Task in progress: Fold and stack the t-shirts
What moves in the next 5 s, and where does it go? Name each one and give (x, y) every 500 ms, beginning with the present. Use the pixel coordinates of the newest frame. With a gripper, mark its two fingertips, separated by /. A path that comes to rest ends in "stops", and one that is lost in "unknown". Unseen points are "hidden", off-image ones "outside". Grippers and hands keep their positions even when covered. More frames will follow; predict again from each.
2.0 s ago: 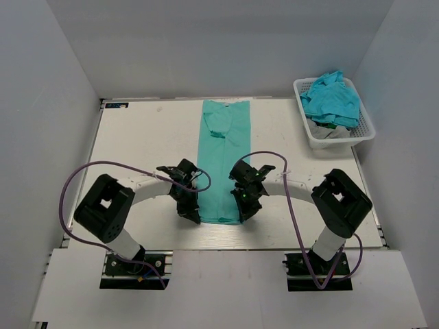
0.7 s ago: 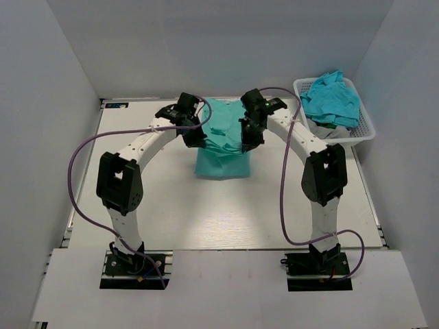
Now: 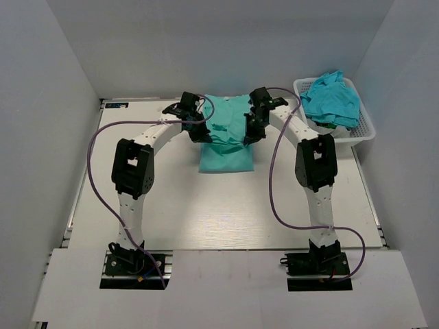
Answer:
teal t-shirt: (226, 134) (226, 134) (226, 134) (226, 134) (227, 134) (227, 166) (229, 190) (228, 186) (228, 179) (232, 171) (231, 184)
robot's left gripper: (211, 141)/(211, 141) (191, 121)/(207, 110) (190, 163)/(209, 156) (195, 171)/(208, 167) (205, 169)/(205, 169) (197, 190)/(197, 190) (195, 193)/(195, 193) (196, 173)/(196, 173) (202, 156)/(202, 156) (209, 145)/(209, 145) (199, 176)/(199, 176)
robot's right gripper: (245, 143)/(246, 144) (237, 114)/(253, 120) (245, 157)/(263, 161) (244, 164)/(259, 168) (246, 168)/(246, 168) (253, 192)/(253, 192) (259, 213)/(259, 213) (256, 193)/(256, 193) (256, 176)/(256, 176) (261, 164)/(261, 164) (264, 193)/(264, 193)

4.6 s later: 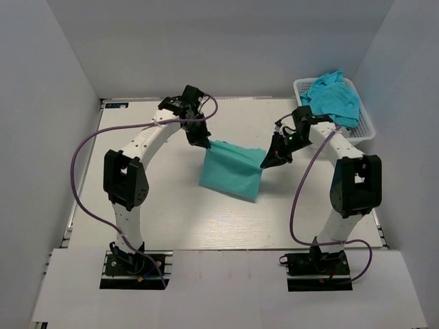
teal t-shirt: (233, 170) (230, 187) (227, 201) (226, 198) (228, 191) stops
robot's left gripper: (208, 147)/(208, 147) (196, 185)/(196, 185) (194, 187)/(194, 187) (197, 170)/(197, 170) (201, 162)/(201, 162) (204, 163)/(207, 162) (191, 155)/(211, 148) (210, 157)/(228, 149) (207, 165)/(225, 158) (192, 154)/(213, 148) (200, 182)/(212, 181)
robot's right gripper: (262, 167)/(262, 167) (264, 200)/(264, 200) (262, 210)/(262, 210) (259, 190)/(259, 190) (258, 178)/(258, 178) (259, 175)/(259, 176) (259, 162)/(273, 171) (243, 159)/(254, 168) (244, 163)/(253, 173) (251, 150)/(265, 153) (259, 164)/(275, 167)

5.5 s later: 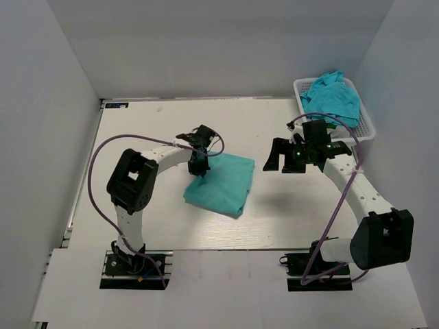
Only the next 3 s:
teal t-shirt: (221, 184) (180, 144) (145, 123) (133, 120) (124, 119) stops
robot's left gripper: (201, 175)/(201, 175) (158, 138)/(158, 138) (118, 119)/(118, 119) (110, 118)/(110, 118) (96, 116)/(115, 112) (118, 103)/(138, 93) (168, 171)/(188, 163)
robot's right gripper: (264, 168)/(282, 170) (264, 151)/(282, 153) (259, 142)/(276, 145) (256, 141)/(273, 144) (254, 142)/(271, 145) (262, 162)/(279, 164) (273, 180)/(291, 183)

